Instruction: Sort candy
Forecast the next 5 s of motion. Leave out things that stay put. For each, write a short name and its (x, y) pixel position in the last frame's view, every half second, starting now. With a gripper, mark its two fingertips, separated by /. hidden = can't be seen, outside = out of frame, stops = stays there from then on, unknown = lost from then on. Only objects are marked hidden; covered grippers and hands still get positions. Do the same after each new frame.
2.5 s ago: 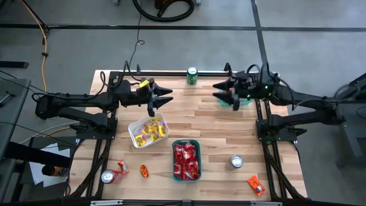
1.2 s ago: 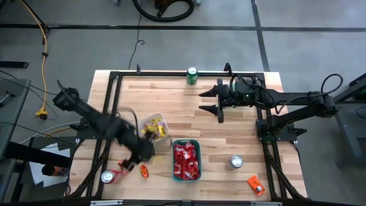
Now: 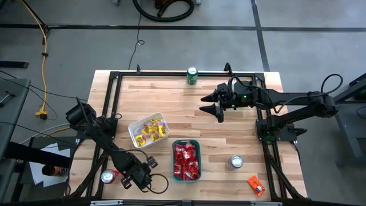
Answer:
small orange wrapped candy: hidden hidden (180, 104) (182, 105) (186, 107) (192, 105) (199, 101) (204, 99) hidden (235, 98) (236, 98)
robot's left gripper: (147, 175)/(143, 178) (150, 170)/(150, 170) (174, 104)/(174, 104) (185, 105)/(185, 105) (187, 106)/(187, 106) (187, 106)/(187, 106) (186, 105)/(186, 106) (169, 94)/(170, 99) (168, 98)/(169, 102) stops
robot's right gripper: (200, 109)/(201, 101) (200, 112)/(201, 103) (201, 118)/(199, 108) (190, 114)/(191, 103) (186, 113)/(188, 103) (186, 112)/(187, 102) (186, 107)/(187, 106) (212, 98)/(212, 97) (240, 91)/(240, 91) (238, 94)/(244, 93) (220, 94)/(224, 90)

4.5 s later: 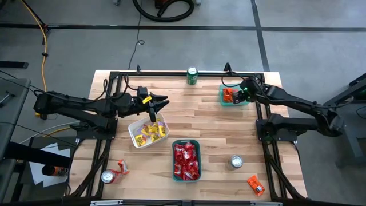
robot's left gripper: (168, 98)/(169, 101) (168, 98)/(169, 101) (183, 103)/(183, 108) (185, 103)/(185, 108) (185, 117)/(185, 123) (144, 159)/(141, 164) (130, 166)/(127, 170) (128, 163)/(126, 167) (129, 157)/(127, 161) (124, 158)/(125, 163) (122, 162)/(124, 166)
robot's right gripper: (238, 94)/(244, 93) (220, 94)/(224, 90) (203, 114)/(202, 104) (200, 117)/(199, 106) (200, 117)/(199, 106) (200, 118)/(199, 107) stops

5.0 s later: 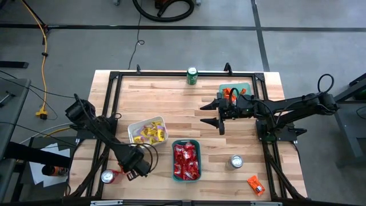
orange and white wrapped candy: (123, 168) hidden (123, 168) hidden (168, 118) (184, 106) (188, 103) (190, 101) (205, 93) hidden hidden
robot's left gripper: (122, 162)/(124, 166) (117, 160)/(120, 164) (123, 164)/(125, 168) (125, 169)/(125, 169) (157, 131)/(157, 131) (180, 101)/(180, 101) (184, 102)/(184, 102) (184, 102)/(184, 102) (165, 95)/(167, 101) (161, 98)/(164, 103) (162, 95)/(165, 100)
robot's right gripper: (200, 120)/(200, 110) (200, 120)/(200, 110) (200, 120)/(200, 110) (200, 120)/(200, 110) (202, 113)/(201, 103) (194, 114)/(196, 103) (189, 109)/(192, 98) (191, 103)/(191, 102) (210, 93)/(210, 93) (237, 97)/(237, 96) (243, 91)/(243, 91)

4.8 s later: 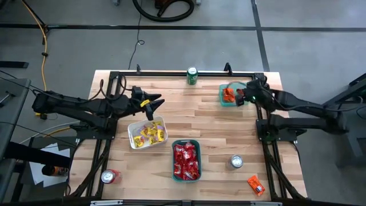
flat orange candy packet: (256, 185) (256, 185) (256, 185) (256, 185) (256, 185) (256, 185) (256, 185) (256, 185) (249, 177) (238, 163) (227, 150)
robot's left gripper: (162, 96)/(164, 100) (162, 96)/(165, 99) (162, 96)/(165, 100) (163, 98)/(165, 102) (170, 106)/(172, 113) stops
robot's right gripper: (243, 90)/(243, 90) (240, 89)/(240, 89) (234, 86)/(241, 83) (215, 102)/(214, 95) (203, 111)/(203, 102) (213, 139)/(210, 135) (252, 189)/(254, 185) (255, 194)/(261, 188) (252, 188)/(259, 182) (255, 186)/(256, 185) (240, 175)/(240, 175)

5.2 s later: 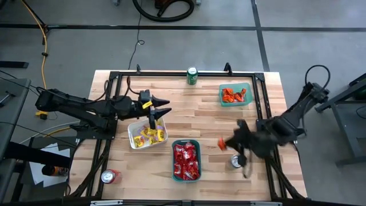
flat orange candy packet: (222, 144) (196, 105) (201, 93) (228, 93) hidden hidden hidden (228, 91) stops
robot's left gripper: (170, 103)/(172, 109) (170, 102)/(171, 109) (172, 104)/(174, 111) (171, 102)/(173, 108) (171, 102)/(173, 109) (171, 102)/(173, 109) (172, 103)/(173, 110) (157, 99)/(157, 99) (145, 102)/(145, 102) (143, 106)/(143, 106) (144, 107)/(144, 107)
robot's right gripper: (223, 145)/(223, 145) (196, 106)/(196, 106) (200, 95)/(200, 95) (233, 83)/(233, 83) (233, 88)/(241, 85) (211, 101)/(212, 95) (198, 113)/(198, 113) (198, 115)/(198, 114) (198, 116)/(198, 116) (206, 118)/(206, 118) (225, 119)/(225, 119)

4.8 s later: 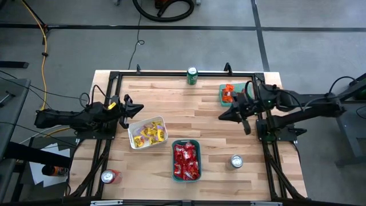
robot's left gripper: (144, 106)/(144, 106) (144, 107)/(144, 107) (144, 107)/(144, 107) (144, 107)/(144, 107) (144, 107)/(144, 107) (144, 107)/(144, 107) (144, 106)/(144, 107) (144, 108)/(144, 108) (144, 113)/(144, 113) (144, 120)/(144, 120) (144, 120)/(144, 120)
robot's right gripper: (218, 118)/(218, 118) (230, 122)/(230, 122) (232, 118)/(232, 118) (231, 121)/(231, 121) (229, 120)/(229, 120) (227, 123)/(227, 123) (230, 120)/(230, 120) (230, 123)/(230, 123) stops

